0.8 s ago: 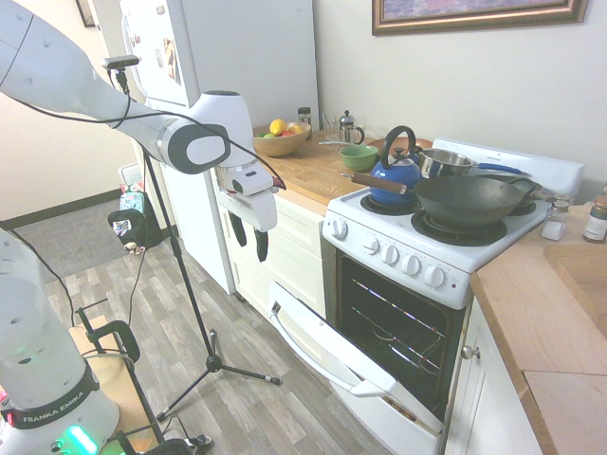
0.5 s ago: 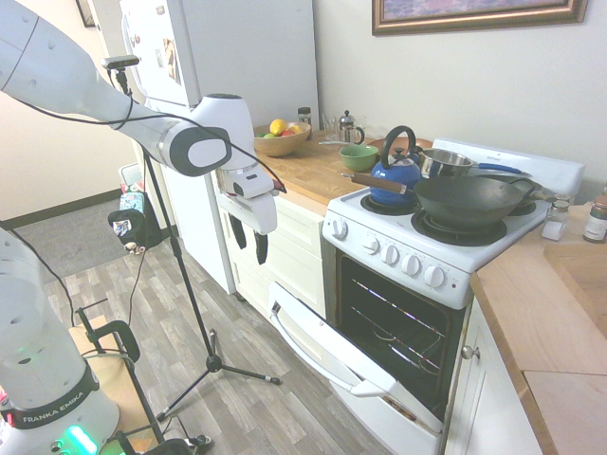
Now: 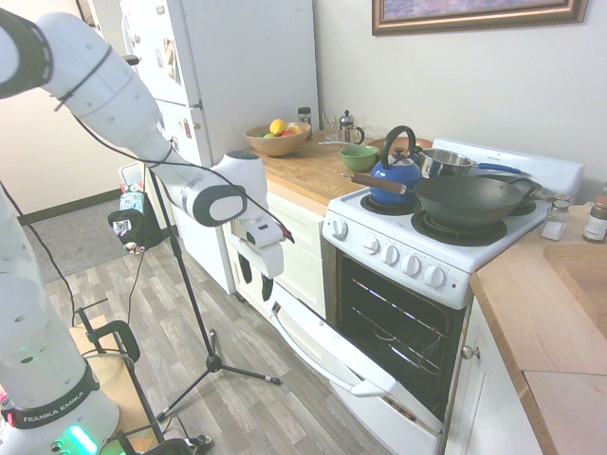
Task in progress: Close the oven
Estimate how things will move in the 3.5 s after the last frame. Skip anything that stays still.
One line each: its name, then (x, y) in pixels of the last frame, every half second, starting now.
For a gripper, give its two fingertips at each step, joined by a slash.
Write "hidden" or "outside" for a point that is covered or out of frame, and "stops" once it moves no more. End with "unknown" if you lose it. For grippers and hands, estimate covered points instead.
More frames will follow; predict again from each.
white oven door: (352, 361) (352, 361) (352, 361) (353, 361) (361, 358) (368, 355) (376, 351) (383, 344)
gripper: (268, 300)/(253, 284) (289, 321)/(274, 304) (306, 332)/(293, 314) (302, 350)/(290, 331) (296, 343)/(283, 325) (311, 345)/(296, 328) (319, 304)/(303, 291) (342, 283)/(326, 271)

